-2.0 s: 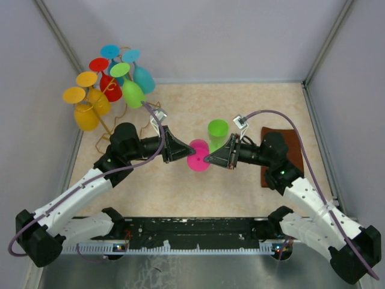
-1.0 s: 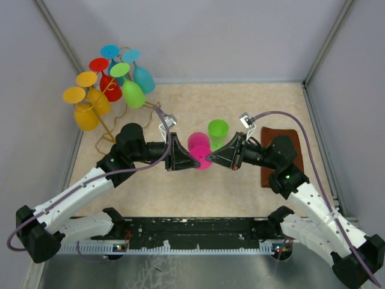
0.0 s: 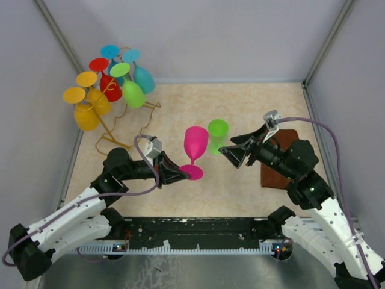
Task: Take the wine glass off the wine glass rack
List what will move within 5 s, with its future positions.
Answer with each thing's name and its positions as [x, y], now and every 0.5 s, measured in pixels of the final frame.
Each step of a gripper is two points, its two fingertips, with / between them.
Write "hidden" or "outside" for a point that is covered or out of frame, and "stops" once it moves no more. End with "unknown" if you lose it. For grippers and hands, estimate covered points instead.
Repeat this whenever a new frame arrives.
pink wine glass: [195, 149] [196, 158] [198, 165] [201, 169] [202, 172] [202, 177] [203, 177] [204, 176] [209, 172] [221, 163] [234, 151]
robot's left gripper: [191, 175]/[191, 175] [186, 188]/[186, 188] [184, 196]/[184, 196] [184, 199]/[184, 199] [182, 203]/[182, 203] [182, 204]/[182, 204] [181, 204]/[181, 204] [184, 200]/[184, 201] [188, 177]/[185, 200] [181, 160]/[187, 183] [172, 148]/[184, 165]
robot's right gripper: [220, 148]/[230, 139] [228, 145]/[247, 138] [220, 146]/[233, 137] [211, 158]/[213, 151] [215, 175]/[211, 168] [213, 179]/[210, 172] [212, 169]/[211, 166] [215, 168]/[215, 168] [217, 164]/[217, 164] [228, 164]/[229, 164] [248, 152]/[248, 152]

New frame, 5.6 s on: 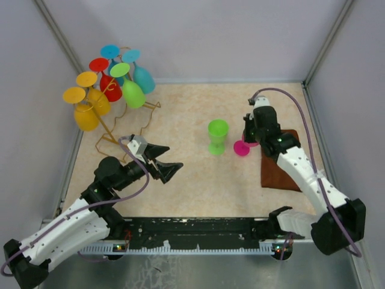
pink wine glass: [248, 138] [242, 130] stops
robot's left gripper: [169, 148]/[182, 162] [169, 149]/[182, 164] [170, 149]/[182, 164] [171, 150]/[183, 165] [171, 150]/[183, 165] [171, 151]/[183, 165] [172, 151]/[184, 165] [171, 146]/[184, 160] [172, 130]/[188, 143] [144, 80]/[161, 84] [117, 70]/[131, 65]
robot's right gripper: [245, 132]/[245, 132] [236, 122]/[237, 122] [235, 123]/[235, 123] [233, 124]/[235, 123] [231, 124]/[232, 124] [230, 124]/[232, 124] [229, 118]/[232, 118] [228, 113]/[242, 109] [229, 129]/[247, 122] [229, 145]/[242, 137] [232, 147]/[246, 142]

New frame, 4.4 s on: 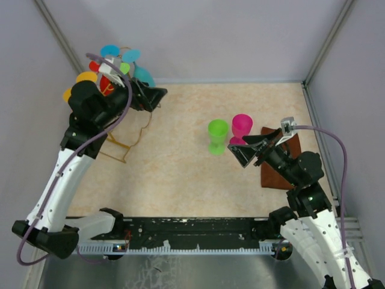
green wine glass: [130, 88] [130, 88] [130, 88] [130, 88] [130, 88] [130, 88] [130, 88] [130, 87] [128, 84] [124, 81] [121, 80]
robot's left gripper: [149, 84]/[166, 90] [119, 71]/[134, 67] [107, 71]/[120, 65] [107, 73]/[119, 68] [107, 74]/[117, 68] [108, 72]/[116, 67] [109, 71]/[116, 66] [112, 73]/[117, 70] [114, 71]/[117, 69] [115, 68]/[115, 68] [118, 70]/[118, 70]
robot's right gripper: [229, 144]/[242, 136] [232, 147]/[246, 142] [233, 149]/[248, 144] [235, 149]/[250, 145] stops

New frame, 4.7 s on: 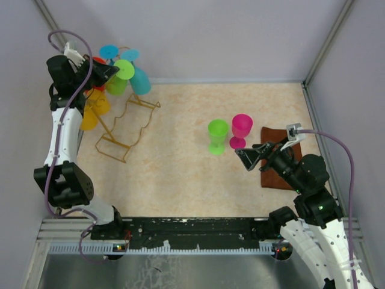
green wine glass: [119, 78] [123, 81] [126, 85] [130, 89] [137, 97] [153, 114] [172, 135] [190, 153] [196, 156] [197, 157] [199, 154]
robot's left gripper: [116, 68]/[116, 68] [120, 70]/[120, 70] [121, 70]/[121, 70] [123, 73]/[123, 73] [129, 89]/[129, 89] [148, 112]/[148, 112] [165, 131]/[165, 131] [184, 152]/[184, 152] [191, 154]/[191, 154] [193, 161]/[194, 163] [197, 165]/[197, 165]
robot's right gripper: [237, 148]/[252, 144] [237, 148]/[253, 144] [237, 148]/[253, 144] [237, 148]/[253, 144] [236, 146]/[252, 143] [232, 144]/[246, 141] [226, 146]/[237, 141] [203, 160]/[210, 155] [201, 157]/[202, 155] stops

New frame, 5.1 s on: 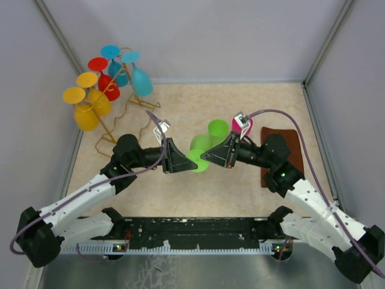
green wine glass: [199, 153] [198, 160] [196, 167] [197, 172] [198, 177] [199, 179] [200, 179] [201, 178] [204, 174] [207, 171] [224, 165]
robot's left gripper: [197, 165]/[197, 165] [188, 179]/[188, 179] [184, 194]/[184, 194] [180, 201]/[180, 201] [178, 205]/[178, 205] [178, 205]/[178, 205] [180, 202]/[180, 204] [181, 200]/[180, 203] [182, 189]/[179, 202] [182, 181]/[180, 200] [176, 160]/[182, 181]
robot's right gripper: [201, 155]/[201, 154] [215, 147]/[228, 140] [211, 143]/[222, 142] [206, 162]/[206, 157] [210, 171]/[208, 166] [210, 169]/[210, 169] [212, 170]/[212, 169] [212, 169]/[212, 169] [213, 168]/[213, 168] [214, 168]/[214, 167] [226, 157]/[226, 157]

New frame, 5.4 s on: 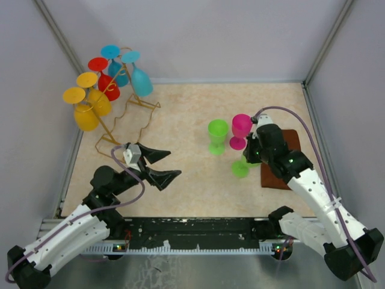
green wine glass: [248, 158] [249, 153] [249, 149] stops
robot's left gripper: [171, 152]/[181, 170] [171, 153]/[182, 166] [170, 153]/[182, 166] [171, 154]/[182, 167] [171, 155]/[183, 168] [171, 155]/[183, 168] [172, 155]/[183, 168] [174, 151]/[186, 164] [181, 102]/[195, 109] [151, 69]/[164, 69] [127, 61]/[138, 55]
robot's right gripper: [245, 152]/[245, 152] [243, 147]/[243, 147] [241, 144]/[242, 144] [240, 144]/[241, 143] [239, 144]/[240, 143] [238, 144]/[241, 143] [238, 140]/[244, 140] [239, 145]/[254, 143] [239, 146]/[254, 142] [240, 149]/[256, 144] [240, 151]/[256, 145]

